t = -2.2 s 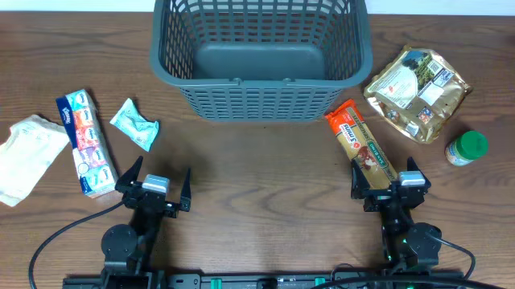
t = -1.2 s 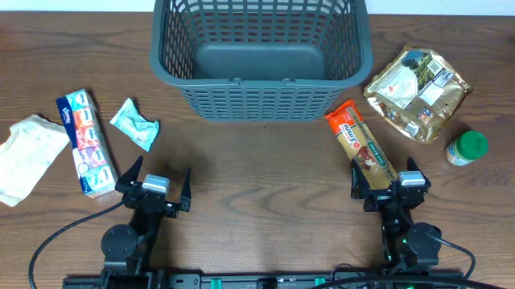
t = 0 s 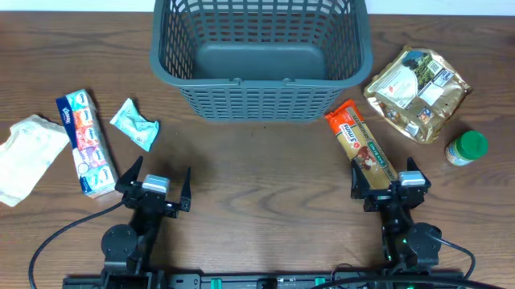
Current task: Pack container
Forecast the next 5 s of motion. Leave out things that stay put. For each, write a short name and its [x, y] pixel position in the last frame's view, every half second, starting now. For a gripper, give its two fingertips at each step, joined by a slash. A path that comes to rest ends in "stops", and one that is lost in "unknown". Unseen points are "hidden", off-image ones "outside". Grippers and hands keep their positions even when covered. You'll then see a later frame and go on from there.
orange spaghetti packet: [372, 159] [372, 159] [372, 159] [372, 159] [372, 159] [372, 159] [372, 159] [372, 159] [369, 157] [390, 120] [426, 45]
robot's left gripper: [144, 157]/[188, 168] [145, 157]/[188, 168] [142, 158]/[186, 168] [135, 161]/[179, 164] stops
robot's right gripper: [359, 162]/[402, 159] [358, 161]/[397, 161] [374, 144]/[420, 143] [377, 147]/[424, 140] [377, 138]/[417, 121] [355, 153]/[389, 138] [346, 161]/[378, 147] [345, 156]/[370, 146] [358, 146]/[359, 145] [386, 100]/[386, 100] [438, 1]/[439, 1]

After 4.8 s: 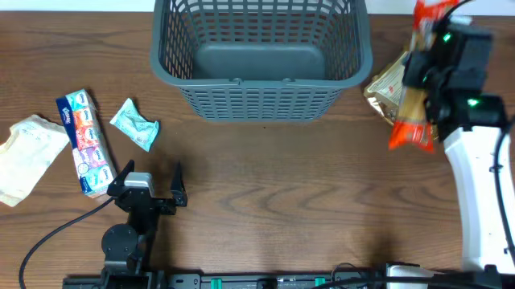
orange spaghetti packet: [421, 71] [435, 6] [291, 20] [269, 66] [270, 81] stops
gold foil pouch: [418, 94] [418, 94] [418, 94] [418, 94] [418, 94] [418, 94] [418, 94] [417, 94] [414, 93] [408, 90] [400, 88]
robot's right gripper: [424, 53]/[425, 53] outside outside [261, 71]/[262, 69] [254, 77]/[267, 42] outside [482, 55]/[511, 91] [436, 93]/[459, 122] [417, 99]/[440, 123] [421, 103]/[422, 103] [409, 99]/[409, 99]

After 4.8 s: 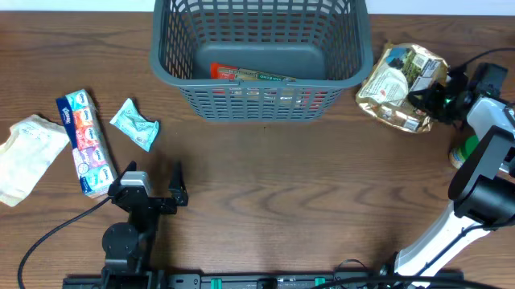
gold foil pouch: [403, 88] [396, 88] [439, 44] [394, 2] [318, 16] [298, 36] [292, 56] [291, 61] stops
robot's right gripper: [414, 99]/[414, 100] [408, 98]/[408, 99] [458, 50]/[458, 50] outside outside [294, 54]/[294, 54] [283, 60]/[314, 41] [362, 1]/outside [499, 35]/outside [497, 117]/outside [470, 138]/[499, 170]

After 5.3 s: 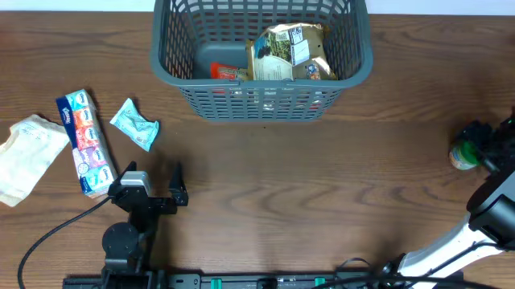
small jar with green lid: [471, 153] [471, 153] [471, 153] [471, 153] [471, 153] hidden hidden hidden [204, 67] stops
robot's left gripper: [136, 162]/[178, 163] [136, 162]/[178, 163] [136, 162]/[178, 163] [136, 162]/[178, 163] [136, 162]/[178, 163] [136, 162]/[178, 163] [136, 162]/[178, 163] [136, 162]/[178, 163] [136, 162]/[178, 163] [136, 165]/[177, 164] [76, 140]/[130, 127]
robot's right gripper: [456, 148]/[484, 177] [447, 153]/[471, 177] [446, 152]/[472, 177] [448, 149]/[475, 173] [454, 152]/[471, 168] [466, 93]/[489, 107] outside [257, 42]/[275, 23] [242, 74]/[267, 46] [257, 42]/[287, 14] [455, 5]/[507, 19]

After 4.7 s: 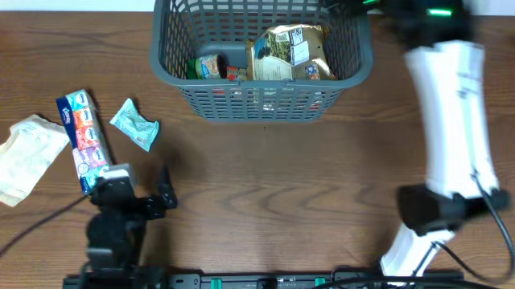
small teal packet: [134, 124] [134, 124] [134, 124] [134, 124] [134, 124] [134, 124] [134, 124] [135, 125] [133, 125] [119, 108] [85, 47]
robot's left gripper: [117, 170]/[162, 164] [58, 122]/[114, 104] [72, 108]/[117, 83] [107, 121]/[140, 98] [116, 119]/[146, 97] [123, 134]/[151, 112] [120, 137]/[145, 116] [121, 139]/[146, 119] [127, 141]/[145, 126] [119, 109]/[121, 108] [107, 54]/[110, 54]
robot's right gripper: outside [456, 36]/[501, 55] [440, 54]/[481, 73] stops

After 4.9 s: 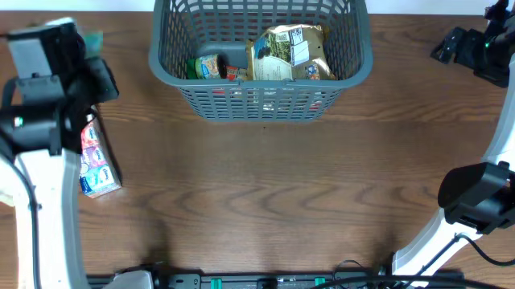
small teal packet: [85, 47] hidden [248, 22] [238, 51] [234, 57] stops
robot's left gripper: [94, 67]/[97, 67] outside [231, 26]/[232, 28] [224, 19]/[238, 41] outside/[215, 6] [37, 116]/[91, 101] [60, 142]/[98, 119] [71, 152]/[105, 134] [83, 157]/[111, 146] [96, 160]/[103, 156] [92, 19]/[105, 22]

